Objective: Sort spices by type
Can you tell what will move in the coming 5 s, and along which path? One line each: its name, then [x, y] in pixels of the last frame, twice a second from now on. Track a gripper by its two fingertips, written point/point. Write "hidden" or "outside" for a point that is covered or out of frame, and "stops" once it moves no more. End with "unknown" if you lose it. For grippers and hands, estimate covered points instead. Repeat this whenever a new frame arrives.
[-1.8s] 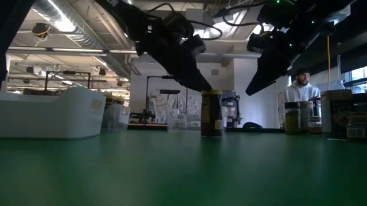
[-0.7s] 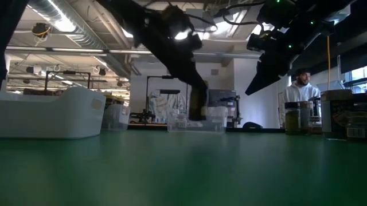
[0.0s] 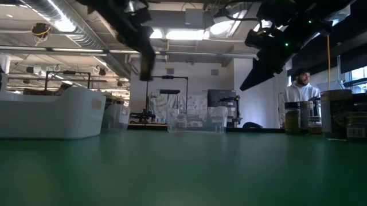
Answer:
dark spice jar with yellow lid: [147, 65] [111, 75] [103, 92] [102, 101] hidden hidden hidden hidden hidden hidden hidden
robot's left gripper: [147, 54]/[152, 56] [109, 67]/[118, 71] [98, 85]/[108, 88] [99, 96]/[109, 97] [99, 96]/[110, 98] [100, 91]/[110, 93] [125, 67]/[133, 64] [157, 61]/[160, 57] [168, 58]/[171, 56] [167, 63]/[170, 59] [168, 62]/[171, 58]
robot's right gripper: [241, 89]/[244, 88] [240, 88]/[244, 88] [240, 89]/[244, 88] [240, 89]/[244, 88] [240, 89]/[244, 88] [240, 89]/[244, 88] [240, 89]/[244, 88] [240, 89]/[245, 87] [248, 86]/[259, 80] [268, 97]/[278, 91] [277, 102]/[290, 98]

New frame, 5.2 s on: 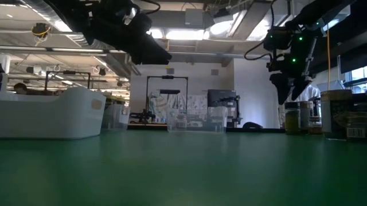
green herb jar with black lid: [292, 118] [290, 118] [284, 118] [279, 118] [272, 118] [270, 118] [267, 118] [265, 118] [264, 118] [264, 118] [249, 113]
robot's right gripper: [281, 103]/[294, 99] [278, 109]/[291, 104] [274, 108]/[286, 106] [268, 106]/[278, 105] [266, 99]/[276, 97] [267, 114]/[278, 112] [272, 117]/[277, 116] [277, 116]/[279, 115] [263, 105]/[272, 103] [261, 115]/[268, 113] [256, 114]/[258, 114]

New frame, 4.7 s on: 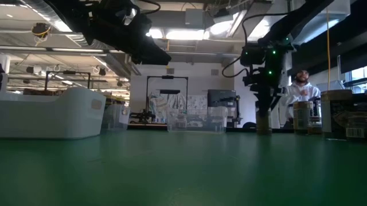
green herb jar with black lid: [263, 118] [240, 110] [217, 102] [209, 106] [201, 110] [193, 114] [193, 114] [191, 106] [188, 95] [176, 86] [125, 87]
robot's left gripper: [168, 63]/[170, 59] [168, 63]/[170, 59] [169, 62]/[171, 57] [164, 72]/[166, 67] [161, 77]/[163, 73] [172, 74]/[174, 69] [192, 87]/[194, 84] [194, 103]/[195, 102] [197, 106]/[198, 106] [182, 68]/[182, 65] [127, 43]/[128, 36]
robot's right gripper: [262, 116]/[266, 115] [246, 111]/[247, 112] [219, 96]/[219, 98] [206, 105]/[207, 107] [202, 107]/[204, 109] [230, 92]/[229, 94] [237, 116]/[239, 115] [234, 115]/[237, 114] stops

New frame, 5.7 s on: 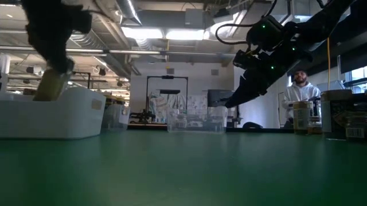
green herb jar with black lid: [53, 87] [46, 94] [40, 100] [35, 106] stops
labelled spice jar with tan lid: [302, 118] [302, 118] [302, 118] [302, 118] [302, 118] [302, 118] [302, 118] [302, 118] [302, 118] [299, 118] [279, 117]
robot's left gripper: [60, 76]/[62, 73] [45, 94]/[45, 95] [47, 90]/[47, 89] [116, 51]/[117, 39] [142, 63]/[140, 55] [140, 79]/[141, 75] [140, 81]/[140, 77] stops
robot's right gripper: [226, 106]/[229, 107] [227, 107]/[229, 108] [227, 107]/[230, 108] [227, 106]/[230, 109] [249, 94]/[258, 88] [277, 92]/[290, 85] [284, 95]/[298, 89] [293, 104]/[306, 94] [297, 112]/[309, 100] [292, 113]/[303, 103] [270, 106]/[281, 101]

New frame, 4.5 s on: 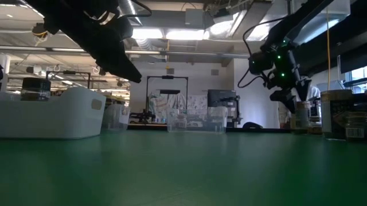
labelled spice jar with tan lid: [299, 118] [279, 117] [259, 116] [259, 116] [257, 116] [251, 115] [234, 111] [227, 108] [221, 112] stops
robot's left gripper: [140, 82]/[139, 78] [140, 82]/[140, 78] [140, 81]/[140, 78] [140, 81]/[140, 77] [140, 81]/[140, 77] [141, 82]/[140, 79] [147, 83]/[148, 79] [151, 81]/[152, 76] [151, 80]/[152, 75] [167, 58]/[170, 49] [205, 65]/[209, 59]
robot's right gripper: [292, 113]/[303, 103] [270, 106]/[281, 101] [256, 94]/[264, 91] [257, 100]/[265, 97] [256, 109]/[263, 108] [250, 108]/[254, 108] [236, 101]/[235, 103] [233, 98]/[229, 101] [230, 97]/[225, 101] [256, 85]/[253, 86] [265, 112]/[262, 111]

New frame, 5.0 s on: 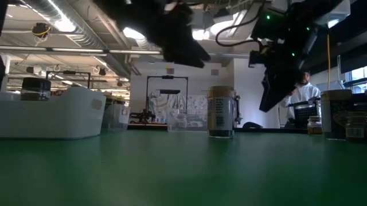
labelled spice jar with tan lid: [221, 112] [221, 112] [221, 112] [221, 112] [221, 112] [221, 112] [218, 105] [171, 69] [123, 33] [95, 11] hidden
robot's left gripper: [205, 65]/[209, 59] [215, 67]/[222, 60] [221, 89]/[229, 85] [224, 88]/[231, 85] [221, 88]/[229, 85] [224, 107]/[231, 106] [223, 98]/[229, 96] [210, 62]/[215, 55] [162, 39]/[162, 24] [74, 6]/outside outside
robot's right gripper: [265, 112]/[262, 111] [260, 120]/[260, 118] [253, 115]/[254, 114] [251, 114]/[252, 113] [251, 114]/[252, 113] [251, 114]/[252, 113] [251, 114]/[252, 113] [249, 112]/[249, 112] [245, 109]/[246, 109] stops

